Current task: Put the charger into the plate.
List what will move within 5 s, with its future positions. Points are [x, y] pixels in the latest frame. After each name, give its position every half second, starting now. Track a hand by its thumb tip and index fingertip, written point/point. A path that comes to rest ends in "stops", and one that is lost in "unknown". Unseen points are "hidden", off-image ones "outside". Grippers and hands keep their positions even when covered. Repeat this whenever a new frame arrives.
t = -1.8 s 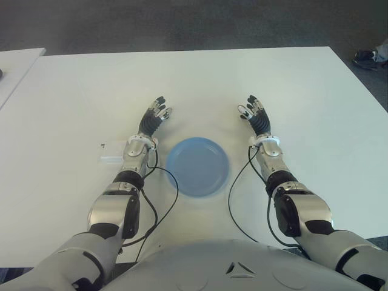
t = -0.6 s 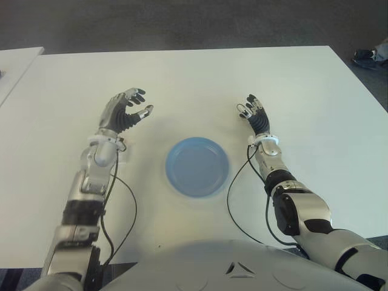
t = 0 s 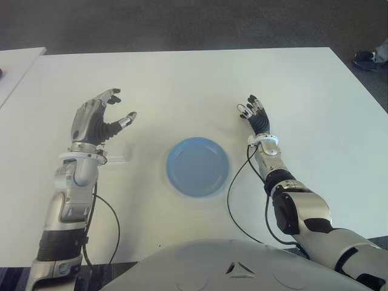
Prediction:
white charger: [114, 152] [114, 152] [114, 152] [114, 152] [117, 152] [121, 152] [123, 153] [124, 153] stops
left robot hand: [135, 113]/[119, 90] [128, 122]/[112, 89] [123, 135]/[114, 103] [118, 145]/[114, 115] [119, 150]/[116, 125] [122, 152]/[122, 125] [125, 152]/[127, 126] [126, 152]/[128, 126] [128, 149]/[130, 122] [130, 145]/[132, 116] [130, 146]/[133, 117]

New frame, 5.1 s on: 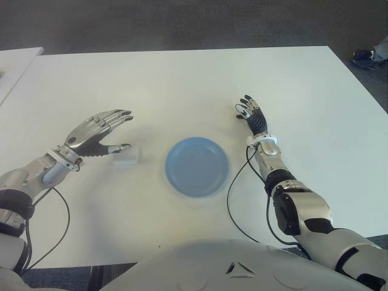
left robot hand: [130, 146]/[133, 118] [134, 154]/[136, 125] [137, 160]/[139, 132] [140, 164]/[141, 137] [141, 165]/[140, 137] [141, 166]/[139, 137] [141, 167]/[138, 136] [140, 167]/[138, 135] [140, 166]/[139, 135] [140, 165]/[138, 135] [142, 160]/[133, 135]

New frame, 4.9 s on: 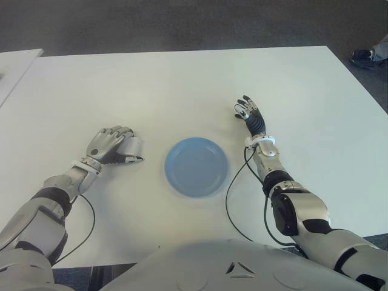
white charger: [128, 147] [126, 147] [128, 147] [137, 139] [154, 128] [176, 139] [197, 160] [204, 170] [202, 173] [200, 176] [200, 176]
left robot hand: [142, 159]/[133, 135] [142, 160]/[132, 136] [143, 161]/[134, 137] [152, 154]/[145, 127] [170, 145]/[163, 115] [190, 157]/[186, 125] [208, 178]/[207, 147] [213, 189]/[215, 156] [212, 190]/[218, 154] [210, 192]/[220, 153] [209, 184]/[219, 142]

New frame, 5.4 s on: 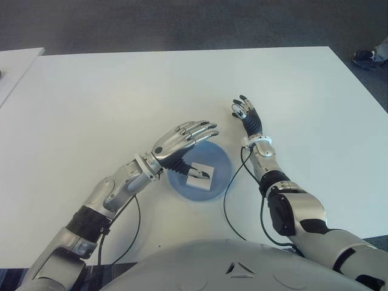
left robot hand: [209, 178]/[218, 133] [198, 135]/[197, 98] [183, 123]/[180, 96] [169, 111]/[163, 95] [154, 99]/[146, 93] [157, 102]/[149, 95] [162, 108]/[154, 98] [166, 116]/[158, 102] stops

